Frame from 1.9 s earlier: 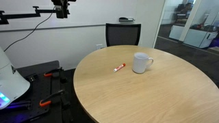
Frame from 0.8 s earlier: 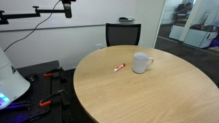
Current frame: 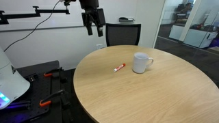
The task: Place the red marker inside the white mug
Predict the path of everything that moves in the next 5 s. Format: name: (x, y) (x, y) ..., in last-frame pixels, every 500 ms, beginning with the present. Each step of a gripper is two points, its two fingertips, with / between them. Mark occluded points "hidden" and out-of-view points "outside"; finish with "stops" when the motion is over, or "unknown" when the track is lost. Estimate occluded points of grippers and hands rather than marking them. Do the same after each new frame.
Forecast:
red marker: (119, 68) (119, 68) (119, 68) (119, 68) (119, 68) (119, 68) (119, 68) (119, 68) (119, 67) (116, 65) (112, 59)
gripper: (101, 36)/(91, 35) (107, 50)/(96, 48) (108, 50)/(97, 48) (114, 59)/(103, 55) (117, 65)/(107, 61) (121, 67)/(111, 64) (124, 69)/(114, 65) (124, 68)/(117, 65) (122, 67)/(120, 66) (119, 66)/(117, 65) (115, 59)/(113, 58)

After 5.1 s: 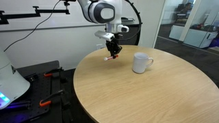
red marker: (111, 58) (116, 46) (124, 42) (133, 39) (138, 37) (136, 38) (136, 38) (139, 43) (141, 49) (141, 55) (141, 61)
gripper: (115, 58)/(113, 57) (120, 47)/(118, 46) (127, 42)/(126, 42) (135, 40)/(134, 40) (142, 35)/(142, 35) (137, 38)/(139, 37) (136, 36)/(139, 36) (140, 44)/(142, 43) (143, 45)/(145, 44) (145, 47)/(146, 46) (145, 52)/(146, 50)

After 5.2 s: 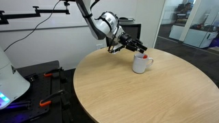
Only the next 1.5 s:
gripper: (143, 52)/(146, 50) (140, 48)/(145, 43) (140, 39)/(146, 33) (141, 37)/(147, 31)

